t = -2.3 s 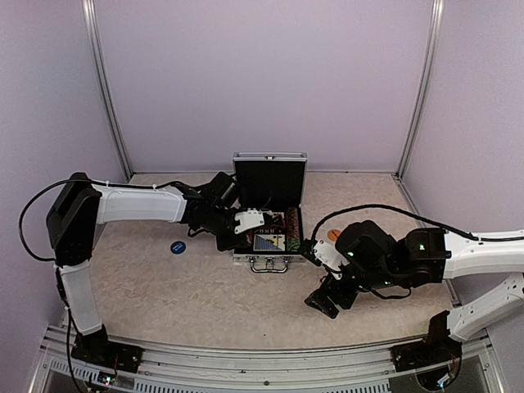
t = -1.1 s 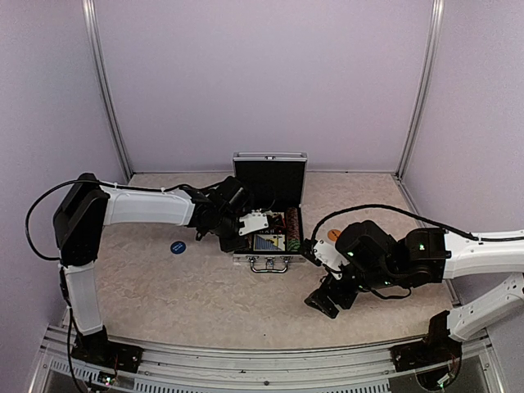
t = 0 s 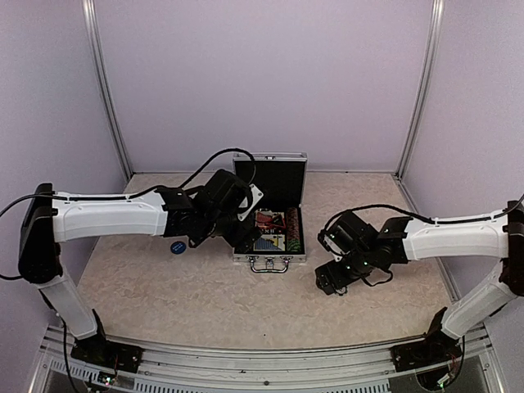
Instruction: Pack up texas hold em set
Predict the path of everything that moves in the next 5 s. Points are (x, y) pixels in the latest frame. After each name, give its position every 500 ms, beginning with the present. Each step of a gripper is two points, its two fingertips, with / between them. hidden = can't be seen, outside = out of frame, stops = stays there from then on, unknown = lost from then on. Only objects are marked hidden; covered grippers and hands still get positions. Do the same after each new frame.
left gripper: (249, 250)/(259, 237) (244, 251)/(250, 231) (240, 245)/(247, 222) (237, 241)/(245, 216) (236, 241)/(245, 215) (236, 243)/(244, 217) (237, 248)/(244, 222) (245, 259)/(250, 241) (253, 270)/(261, 260) (251, 279)/(273, 268) (263, 281)/(279, 268)
right gripper: (318, 283)/(329, 295) (314, 284)/(323, 294) (316, 283)/(324, 292) (317, 283)/(324, 291) (317, 284)/(324, 292) (318, 286)/(325, 294) (315, 289)/(323, 298) (308, 289)/(319, 299) (298, 290)/(313, 302) (284, 290)/(303, 304) (276, 291)/(299, 307)

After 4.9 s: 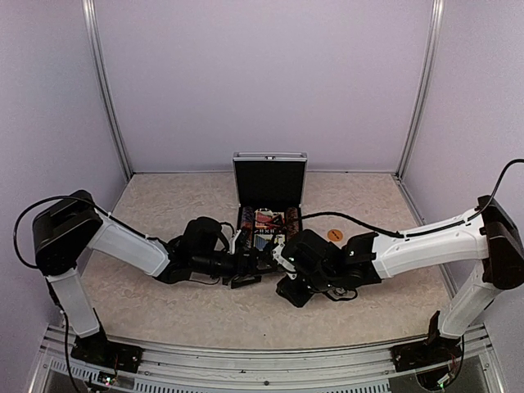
black and white poker chip: hidden hidden hidden hidden (281, 276) (271, 250) (256, 242) hidden hidden hidden hidden
left gripper: (261, 280)/(278, 267) (268, 284)/(281, 272) (275, 289)/(284, 278) (277, 286)/(282, 281) (276, 281)/(279, 277) (267, 250)/(270, 245) (251, 244)/(254, 239) (244, 246)/(246, 242) stops
right gripper: (277, 291)/(299, 307) (275, 291)/(298, 308) (274, 292)/(297, 308) (273, 293)/(296, 309) (269, 294)/(292, 311) (280, 290)/(303, 309) (291, 285)/(312, 305) (297, 284)/(318, 305) stops

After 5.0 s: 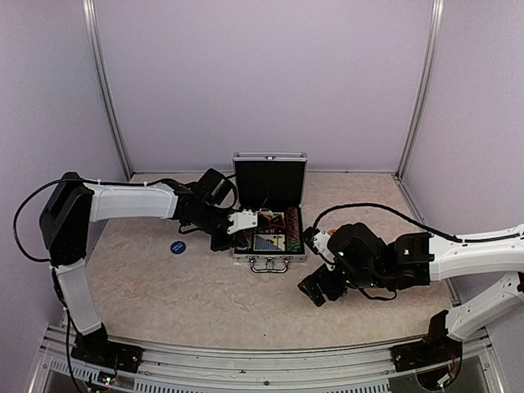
left gripper: (244, 245)/(244, 242) (244, 244)/(244, 241) (244, 243)/(244, 240) (244, 245)/(244, 242) (245, 245)/(245, 242) (245, 245)/(245, 242) (245, 245)/(245, 242) (245, 245)/(245, 242) (245, 246)/(245, 241) (247, 248)/(251, 241) (253, 251)/(262, 241)
right gripper: (298, 286)/(318, 306) (298, 286)/(318, 306) (299, 285)/(319, 306) (302, 284)/(323, 305) (305, 284)/(325, 305) (306, 284)/(327, 305) (307, 284)/(327, 305) (309, 284)/(328, 304) (315, 282)/(331, 301) (322, 283)/(334, 300) (332, 286)/(340, 300)

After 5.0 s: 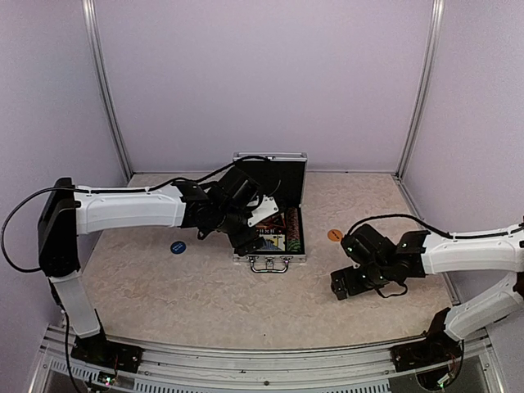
left gripper: (253, 251)/(262, 241) (259, 235)/(274, 218) (258, 227)/(271, 209) (258, 224)/(271, 205) (259, 224)/(272, 206) (258, 223)/(272, 208) (262, 230)/(278, 216) (260, 232)/(276, 216) (258, 233)/(274, 216) (256, 233)/(272, 215) (255, 232)/(270, 214)
right gripper: (332, 286)/(340, 300) (331, 291)/(339, 303) (329, 290)/(337, 301) (329, 290)/(337, 301) (330, 292)/(339, 302) (330, 294)/(340, 303) (326, 290)/(334, 300) (324, 292)/(333, 301) stops

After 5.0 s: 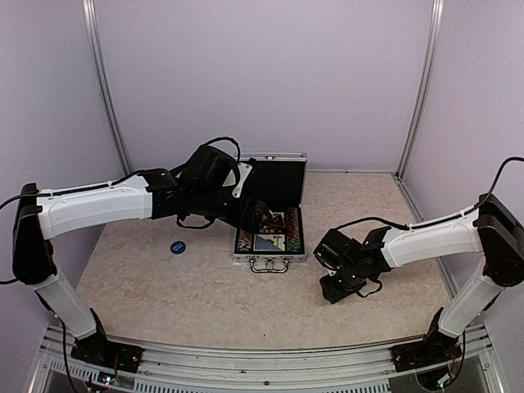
left gripper: (255, 232)/(270, 214) (257, 253)/(274, 239) (260, 274)/(278, 265) (269, 287)/(288, 279) (277, 294)/(292, 284) (283, 297)/(295, 287) (285, 301)/(296, 290) (287, 302)/(295, 293) (287, 289)/(291, 284) (280, 257)/(284, 252) (260, 241)/(263, 236)
right gripper: (323, 296)/(332, 304) (320, 297)/(331, 306) (317, 298)/(330, 309) (305, 298)/(321, 311) (294, 300)/(314, 314) (288, 302)/(310, 317) (285, 303)/(307, 319) (284, 305)/(306, 320) (285, 302)/(308, 318) (286, 293)/(312, 313) (291, 294)/(316, 315)

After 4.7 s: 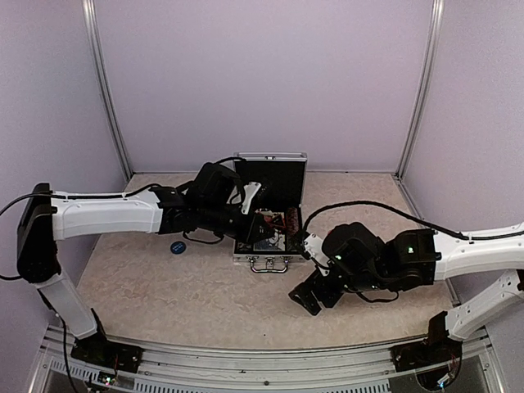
left gripper: (269, 238)/(273, 233) (252, 244)/(254, 239) (239, 248)/(240, 244) (243, 250)/(243, 246) (245, 251)/(245, 248) (246, 251)/(246, 248) (245, 250)/(245, 246) (244, 249)/(244, 245) (247, 250)/(248, 246) stops

